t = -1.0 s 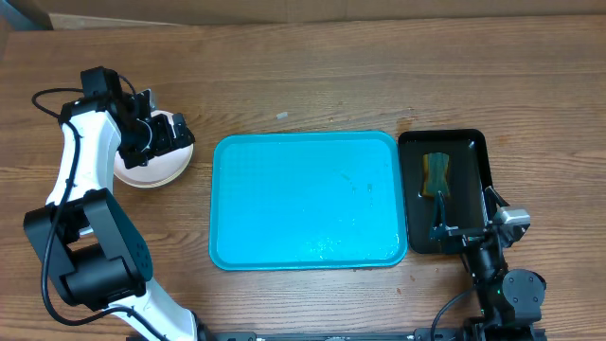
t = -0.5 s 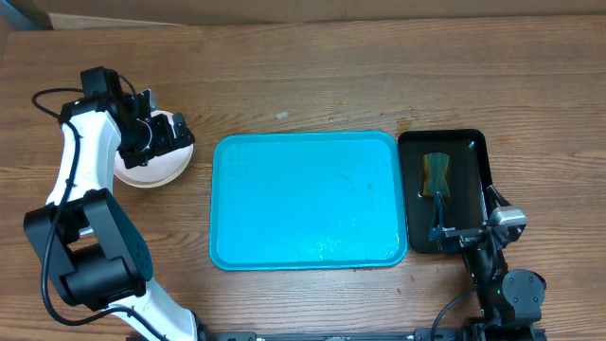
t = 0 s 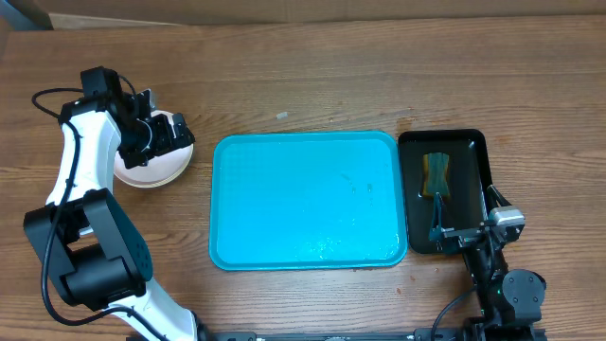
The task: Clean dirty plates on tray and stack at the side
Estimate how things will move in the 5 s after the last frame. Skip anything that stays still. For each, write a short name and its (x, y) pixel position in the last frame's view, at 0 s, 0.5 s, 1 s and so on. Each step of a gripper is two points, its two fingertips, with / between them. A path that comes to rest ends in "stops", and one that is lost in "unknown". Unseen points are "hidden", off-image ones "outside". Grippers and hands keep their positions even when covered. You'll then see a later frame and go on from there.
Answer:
robot's left gripper: (156, 154)/(194, 139) (156, 154)/(194, 139) (156, 154)/(194, 139) (164, 112)/(213, 108) (151, 151)/(208, 153) (132, 156)/(197, 161) (139, 181)/(202, 188) (162, 188)/(214, 191) (169, 198)/(220, 201) stops

